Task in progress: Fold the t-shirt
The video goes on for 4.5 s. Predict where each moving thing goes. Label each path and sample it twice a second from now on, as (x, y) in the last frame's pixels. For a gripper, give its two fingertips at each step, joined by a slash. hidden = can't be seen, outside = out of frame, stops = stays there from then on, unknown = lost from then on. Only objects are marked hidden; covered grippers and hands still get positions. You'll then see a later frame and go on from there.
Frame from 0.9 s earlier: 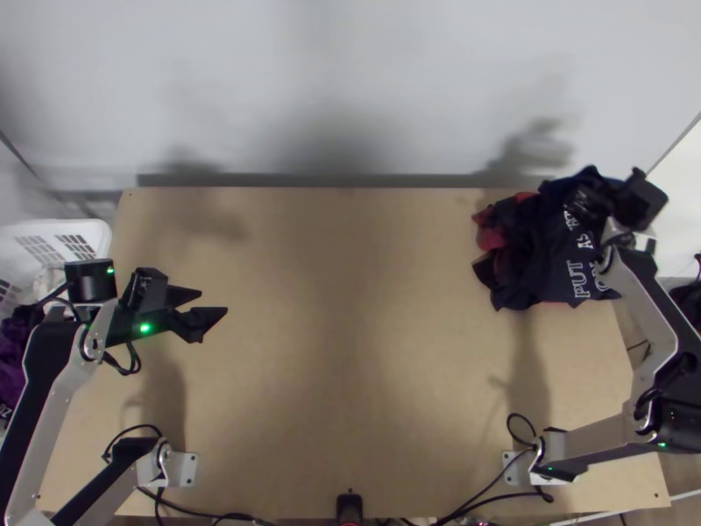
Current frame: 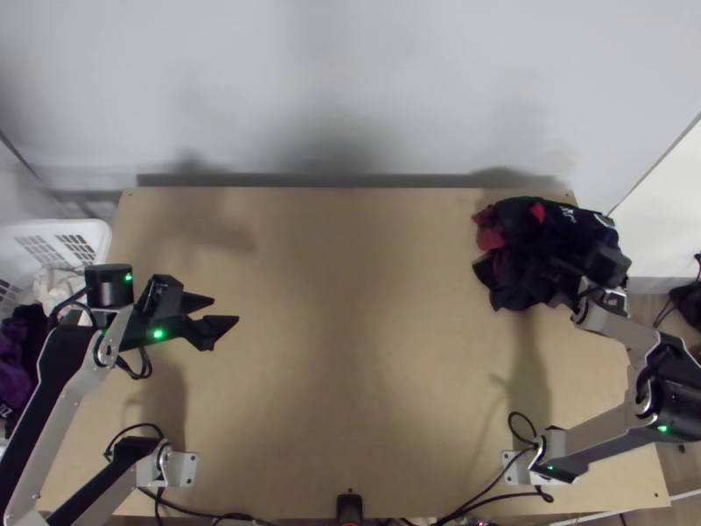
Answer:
robot's left gripper: (213, 303)/(239, 322) (211, 303)/(237, 322) (211, 303)/(238, 322) (210, 305)/(237, 325) (211, 306)/(237, 327) (205, 297)/(236, 320) (187, 294)/(225, 319) (192, 317)/(228, 341) (195, 326)/(230, 350) (191, 327)/(226, 350)
robot's right gripper: (556, 259)/(559, 256) (575, 271)/(600, 244) (594, 267)/(627, 239) (586, 291)/(619, 262) (578, 304)/(609, 276) (606, 291)/(658, 272) (603, 316)/(668, 320) (579, 320)/(635, 327) (561, 329)/(612, 334) (561, 332)/(611, 336)

